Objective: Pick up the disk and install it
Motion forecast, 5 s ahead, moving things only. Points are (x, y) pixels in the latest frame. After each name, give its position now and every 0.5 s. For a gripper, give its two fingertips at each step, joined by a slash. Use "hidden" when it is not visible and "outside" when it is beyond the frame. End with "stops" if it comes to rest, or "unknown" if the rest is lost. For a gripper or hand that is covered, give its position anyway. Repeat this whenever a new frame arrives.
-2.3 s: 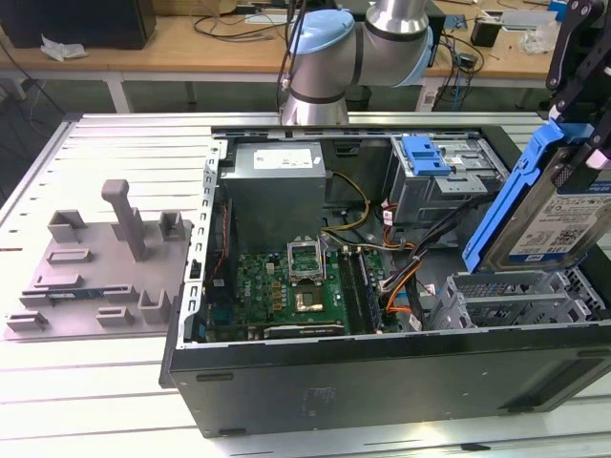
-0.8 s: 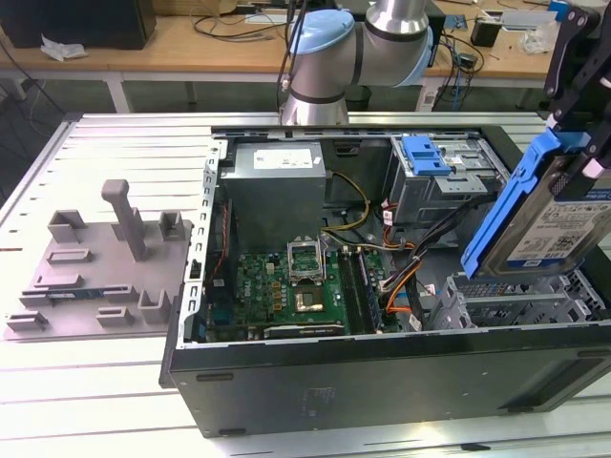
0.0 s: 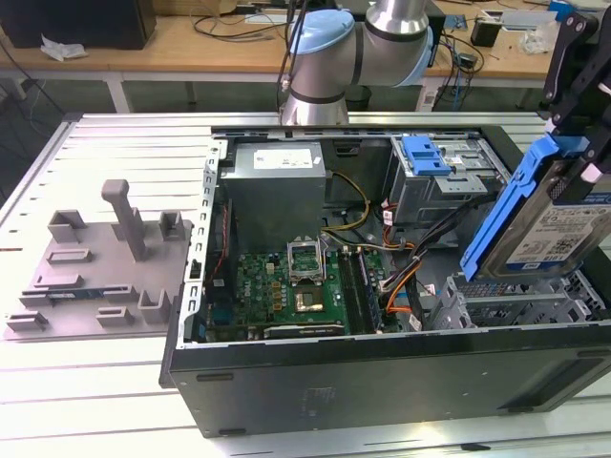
hard disk in blue caddy: (553, 212) (552, 214) (551, 216) (551, 218) (550, 219) (548, 222) (548, 223) (547, 225) (546, 227) stops
gripper: (545, 168)/(563, 192) (544, 171)/(562, 195) (543, 173)/(561, 197) (544, 174)/(561, 198) (542, 179)/(559, 203) (540, 181)/(557, 205) (539, 182)/(556, 206) (538, 184)/(555, 208) (537, 186)/(554, 210) (536, 188)/(553, 212) (535, 190)/(552, 214)

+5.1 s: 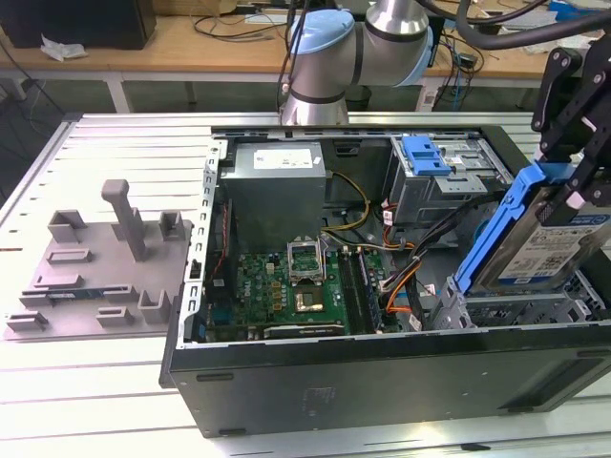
hard disk in blue caddy: (543, 231) (542, 234) (540, 237) (539, 240) (537, 242) (536, 245) (535, 248) (533, 250) (532, 252) (530, 254) (522, 264)
gripper: (535, 191)/(551, 215) (533, 194)/(549, 218) (531, 198)/(547, 222) (528, 202)/(544, 226) (526, 206)/(541, 230) (524, 209)/(539, 233) (522, 213)/(537, 237) (520, 216)/(535, 240) (519, 219)/(533, 243) (517, 223)/(531, 247) (516, 226)/(530, 250)

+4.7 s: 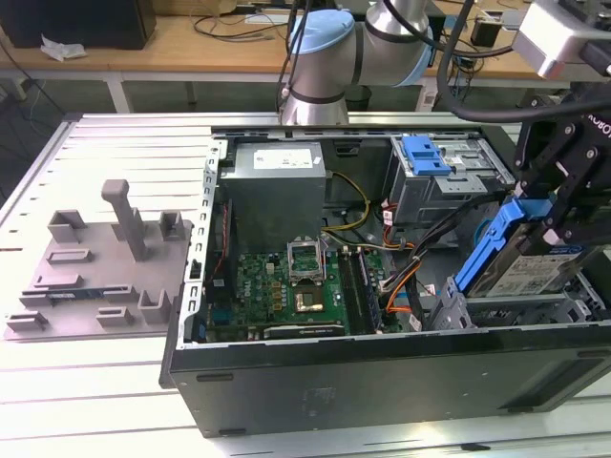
hard disk in blue caddy: (530, 255) (518, 271) (505, 287) (495, 300) stops
gripper: (516, 224)/(531, 248) (515, 227)/(529, 251) (515, 226)/(530, 253) (513, 221)/(534, 257) (513, 221)/(534, 258) (513, 221)/(535, 258) (513, 221)/(535, 258) (512, 220)/(533, 255) (506, 213)/(529, 245) (498, 201)/(520, 229) (492, 189)/(514, 213)

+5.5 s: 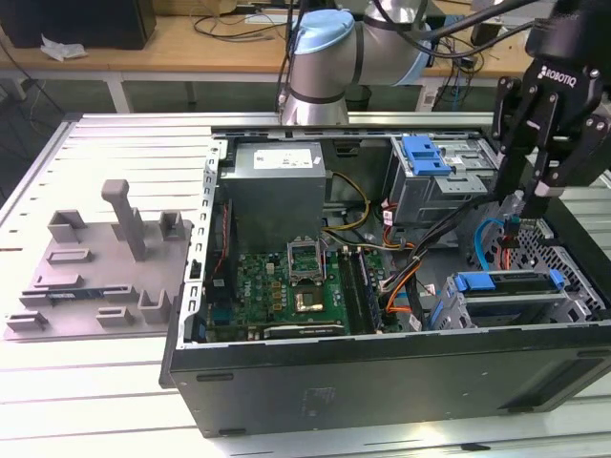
gripper: (502, 192)/(526, 214) (514, 190)/(540, 211) (525, 180)/(551, 197) (533, 179)/(558, 195) (528, 183)/(549, 199) (528, 185)/(547, 201) (533, 185)/(551, 200) (533, 186)/(546, 198) (528, 185)/(540, 196) (522, 188)/(534, 199) (521, 193)/(533, 204)

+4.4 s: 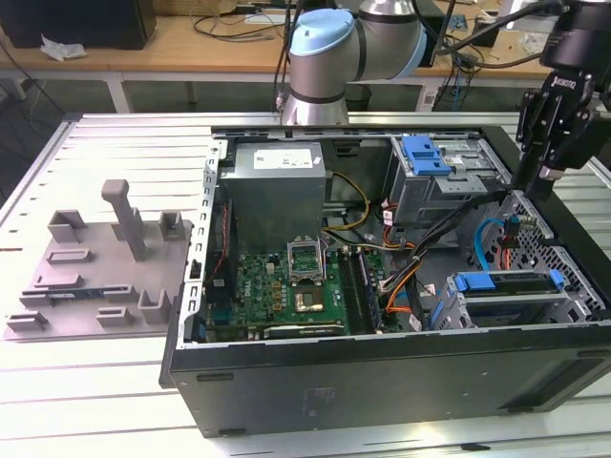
gripper: (523, 187)/(535, 198) (521, 192)/(533, 203) (520, 198)/(531, 209) (518, 201)/(529, 212) (519, 205)/(529, 216) (518, 209)/(529, 220) (517, 211)/(527, 222) (516, 213)/(526, 224) (516, 213)/(526, 224) (519, 217)/(522, 220) (520, 218)/(522, 220)

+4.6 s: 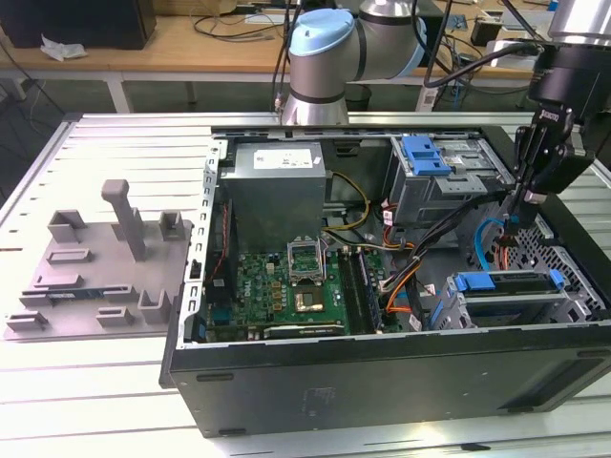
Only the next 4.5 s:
gripper: (519, 217)/(522, 220) (520, 218)/(522, 220) (520, 218)/(522, 220) (520, 216)/(522, 219) (524, 211)/(526, 214) (525, 214)/(527, 216) (525, 219)/(528, 221) (526, 225)/(529, 228) (528, 233)/(530, 236) (528, 235)/(531, 239)

